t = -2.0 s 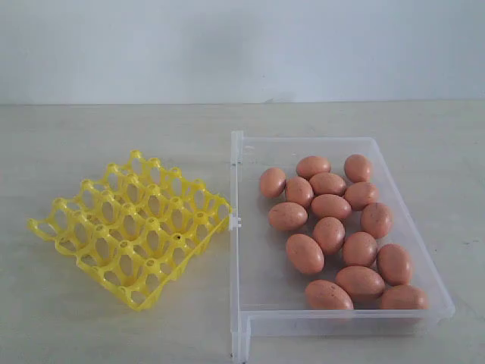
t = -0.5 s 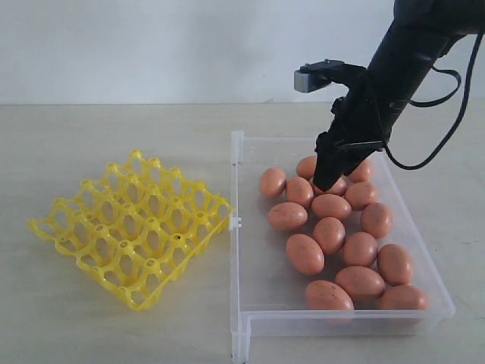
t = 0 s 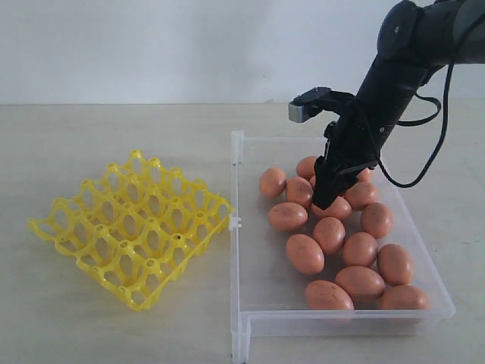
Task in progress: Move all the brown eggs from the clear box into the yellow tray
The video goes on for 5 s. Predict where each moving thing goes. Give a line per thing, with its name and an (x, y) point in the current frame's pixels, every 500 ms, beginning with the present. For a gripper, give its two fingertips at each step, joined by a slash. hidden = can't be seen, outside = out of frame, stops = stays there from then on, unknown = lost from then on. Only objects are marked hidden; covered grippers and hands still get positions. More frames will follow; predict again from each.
brown egg: (331, 207) (329, 213) (321, 180) (274, 152) (200, 128) (143, 90) (72, 67) (20, 73) hidden (42, 190) (45, 206)
brown egg: (305, 254) (294, 258) (297, 257) stops
robot's right gripper: (319, 206)/(334, 189) (318, 219)/(330, 206) (305, 207)/(320, 198) (269, 101)/(292, 95) (150, 165)/(178, 145) (152, 109)/(175, 79) (46, 101)/(85, 77) (51, 60)/(77, 77) (10, 148)/(41, 142) (25, 194)/(52, 181) (33, 214)/(59, 199)

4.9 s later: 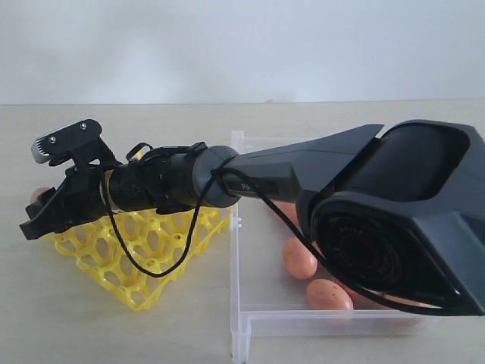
brown egg: (45, 205) (46, 212) (52, 215) stops
robot's right gripper: (33, 211)/(58, 196) (33, 220)/(58, 204) (37, 222)/(69, 201) (21, 174)/(58, 154) outside (189, 66)/(189, 66) (362, 194)/(362, 193) (345, 239)/(351, 217) (378, 295)/(377, 270) (353, 278)/(353, 252) (355, 295)/(355, 267)

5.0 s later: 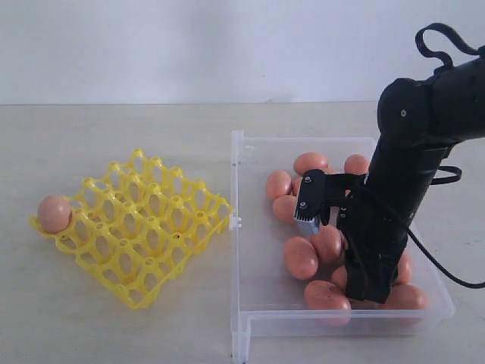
brown egg: (355, 282) (347, 246) (339, 209) (253, 183) (167, 157) (132, 44) (95, 30) (70, 113) (68, 167) (75, 177) (80, 179)
brown egg: (300, 258) (297, 260) (294, 262) (314, 272) (333, 282) stops
brown egg: (327, 301) (334, 294) (340, 287) (349, 277) (357, 267) stops
brown egg: (360, 250) (358, 245) (355, 239) (355, 236) (355, 233) (355, 233) (355, 233) (355, 233) hidden hidden hidden
robot's right gripper: (355, 295)/(355, 267) (351, 289)/(353, 263) (334, 222)/(345, 198) (244, 119)/(268, 119) (127, 158)/(152, 134) (150, 66)/(185, 44) (87, 19)/(107, 42) (12, 145)/(46, 141) (62, 186)/(90, 179) (63, 188)/(90, 176) (66, 188)/(92, 175)

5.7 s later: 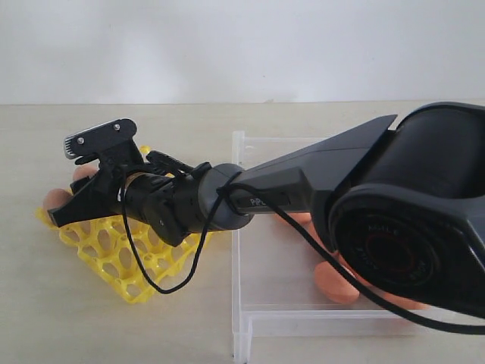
robot's right gripper: (77, 189)/(105, 176) (73, 178)/(103, 165) (92, 180)/(93, 180) (90, 130)/(91, 130) (262, 194)/(262, 194) (387, 222)/(390, 218) (363, 263)/(381, 235) (334, 231)/(352, 204) (341, 254)/(362, 230) (345, 259)/(365, 235) (343, 259)/(364, 235)

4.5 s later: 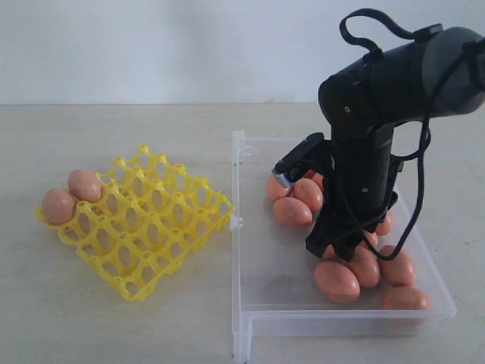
brown egg: (327, 240) (326, 240) (324, 240) hidden hidden hidden (124, 138) (52, 136) hidden hidden hidden
brown egg: (337, 283) (336, 283) (333, 285) (322, 294) (322, 299) (328, 301) (335, 301) (346, 291) (367, 281) stops
brown egg: (359, 265) (360, 266) (360, 267) (360, 268) (348, 261) (329, 248) (314, 236) (319, 235) (329, 245) (346, 255) (346, 255)
brown egg: (359, 236) (359, 237) (359, 237) hidden hidden hidden (350, 226) stops
robot's right gripper: (345, 259)/(365, 235) (343, 259)/(364, 235) (336, 262)/(367, 245) (341, 278)/(369, 263) (337, 272)/(362, 257) (292, 181)/(321, 172) (78, 131)/(110, 115) (12, 103)/(47, 99) outside outside (6, 16)/(38, 32)

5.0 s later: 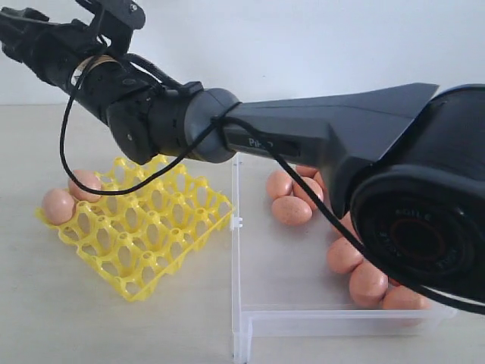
brown egg: hidden (47, 86) (56, 110) (85, 121) (106, 133) (112, 146) (116, 157) hidden (118, 168) stops
robot's right gripper: (6, 16)/(38, 32) (30, 89)/(63, 83) (47, 132)/(77, 124) (71, 127)/(100, 120) (99, 157)/(125, 150) (102, 167)/(127, 160) (103, 163)/(129, 156) (101, 169)/(132, 158) (78, 127)/(108, 111) (153, 127)/(153, 127) (231, 59)/(231, 59)

